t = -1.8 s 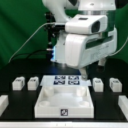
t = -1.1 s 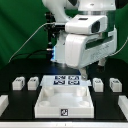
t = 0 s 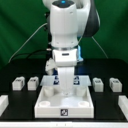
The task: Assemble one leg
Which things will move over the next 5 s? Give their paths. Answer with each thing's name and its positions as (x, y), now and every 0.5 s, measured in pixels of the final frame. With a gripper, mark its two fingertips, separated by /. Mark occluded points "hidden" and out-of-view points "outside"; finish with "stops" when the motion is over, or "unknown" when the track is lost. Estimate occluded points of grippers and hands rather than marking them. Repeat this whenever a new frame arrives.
white square tabletop: (64, 101) (65, 102) (65, 102) (70, 103) (84, 107) (95, 110) (98, 110) stops
gripper: (66, 93)/(65, 85) (63, 95)/(63, 89) (63, 92)/(63, 91) (63, 92)/(63, 91) (77, 96)/(76, 95) (89, 101)/(88, 100) (91, 100)/(90, 99) (91, 104)/(90, 96) (91, 105)/(89, 95) (91, 102)/(91, 92) (103, 82)/(114, 75)

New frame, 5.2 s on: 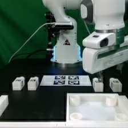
white table leg with tags: (116, 85) (116, 85) (116, 85) (116, 85) (116, 85) (117, 85) (118, 85) (117, 81) (116, 74) (114, 66) (116, 75)
gripper: (104, 81)/(117, 75) (110, 79)/outside (110, 78)/(127, 76) (109, 82)/(127, 80) (110, 84)/(127, 82) (111, 84)/(127, 83) (115, 84)/(122, 83) (114, 83)/(122, 82) (108, 62)/(117, 60) (108, 67)/(117, 65) (106, 65)/(117, 64)

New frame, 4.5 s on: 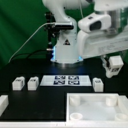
white table leg with tags: (114, 66) (116, 75) (117, 83) (122, 95) (125, 98) (124, 100) (122, 102) (121, 105) stops
gripper: (108, 67)/(117, 65) (106, 65)/(117, 64) (104, 74)/(115, 72) (115, 94)/(127, 92) (119, 96)/outside (117, 97)/outside (116, 99)/(127, 97) (115, 103)/(126, 101) (113, 104)/(127, 102) (107, 105)/outside (108, 102)/outside

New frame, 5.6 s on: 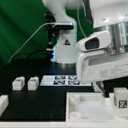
gripper: (109, 97)/outside (113, 101)/outside (116, 101)/outside (115, 100)/(125, 104) (116, 99)/(121, 104) (120, 96)/(122, 105) (118, 96)/outside (112, 102)/outside (118, 102)/outside (119, 101)/(124, 106) (119, 101)/outside

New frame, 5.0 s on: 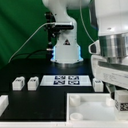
gripper: (119, 101)/outside (111, 102)/outside (115, 103)/outside (117, 102)/outside (120, 100)/(125, 105) (119, 101)/outside (112, 104)/outside (116, 107)/outside (120, 107)/outside (119, 106)/outside (115, 106)/(127, 110)

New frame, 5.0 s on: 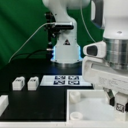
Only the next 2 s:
gripper: (115, 106)/(127, 110) (117, 102)/(121, 108) (119, 102)/(118, 107) (120, 97)/outside (114, 85)/outside

